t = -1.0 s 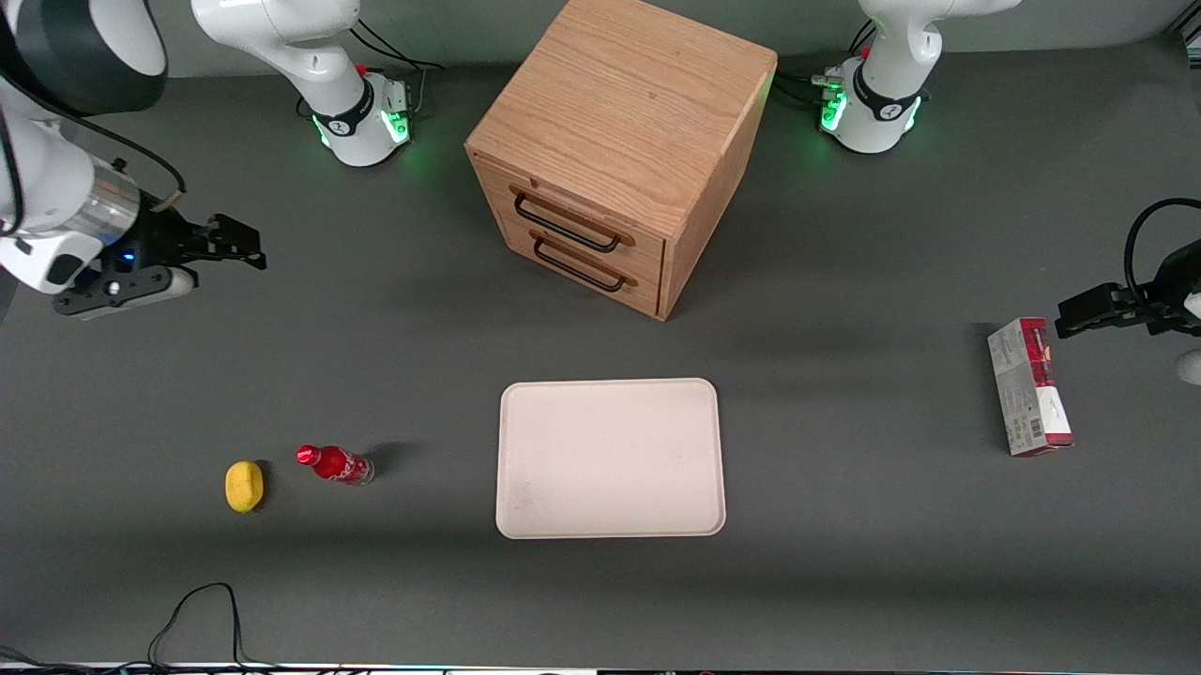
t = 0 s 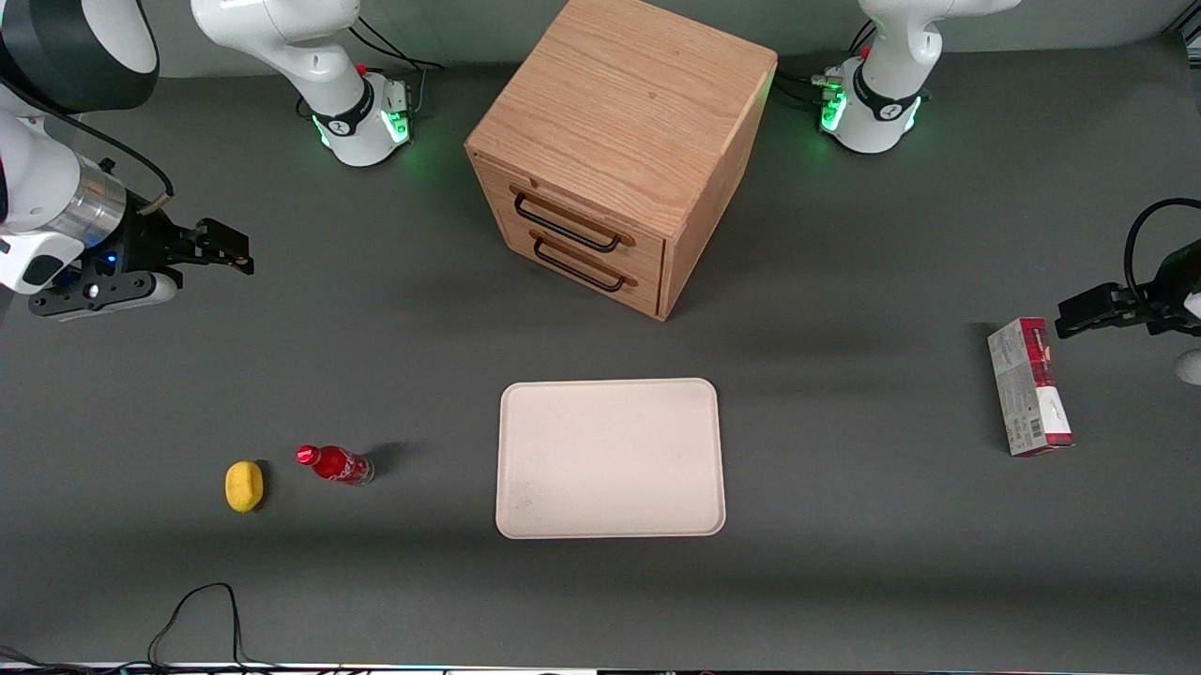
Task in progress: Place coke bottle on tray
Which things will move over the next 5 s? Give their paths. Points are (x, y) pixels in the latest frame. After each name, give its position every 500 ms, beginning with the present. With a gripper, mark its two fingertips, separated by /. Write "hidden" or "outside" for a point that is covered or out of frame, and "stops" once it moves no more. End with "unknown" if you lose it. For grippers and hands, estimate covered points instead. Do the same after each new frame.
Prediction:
red coke bottle: (336, 463) (336, 463) (336, 463) (336, 463) (336, 463) (336, 463) (336, 463) (337, 463) (343, 464) (332, 460) (308, 438)
gripper: (185, 282)/(250, 269) (178, 304)/(246, 290) (205, 409)/(273, 397) (259, 441)/(321, 431) (272, 448)/(332, 438) (286, 457)/(343, 447) (294, 454)/(349, 442) (301, 454)/(345, 444) (312, 453)/(330, 448) (303, 456)/(321, 450) (244, 409)/(266, 403)

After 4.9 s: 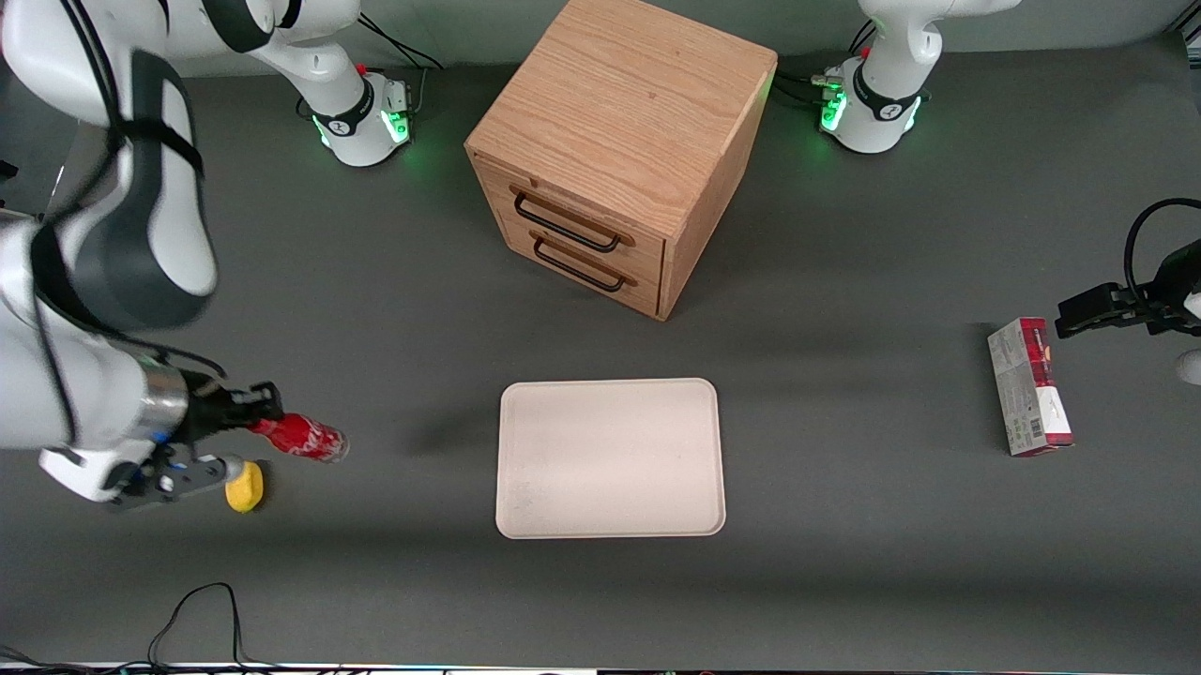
red coke bottle: (300, 437) (330, 440) (431, 466) (514, 483) (517, 471) stops
gripper: (261, 421)/(282, 415) (264, 402)/(286, 395) (441, 449)/(462, 443) (489, 467)/(508, 462) (485, 468)/(513, 460) (461, 469)/(518, 453) (433, 441)/(494, 424) (317, 358)/(386, 349) (215, 284)/(280, 280) (184, 283)/(250, 275) (133, 279)/(199, 271)

